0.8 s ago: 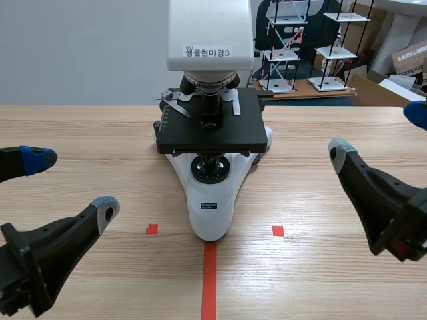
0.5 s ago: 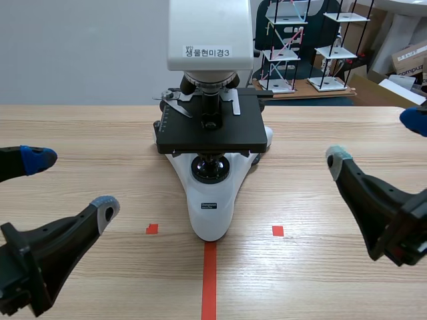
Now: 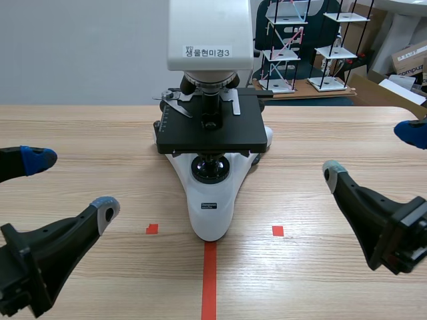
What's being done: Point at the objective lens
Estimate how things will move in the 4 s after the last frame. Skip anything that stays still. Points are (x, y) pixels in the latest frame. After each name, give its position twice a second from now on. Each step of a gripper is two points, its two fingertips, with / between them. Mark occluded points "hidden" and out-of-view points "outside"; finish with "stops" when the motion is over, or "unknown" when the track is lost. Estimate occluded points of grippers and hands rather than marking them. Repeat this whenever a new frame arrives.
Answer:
robot's left gripper: (57, 164)/(110, 206) (85, 179)/(85, 179) (131, 165)/(131, 165) (191, 125)/(191, 125) (191, 128)/(191, 128) (197, 119)/(197, 119) stops

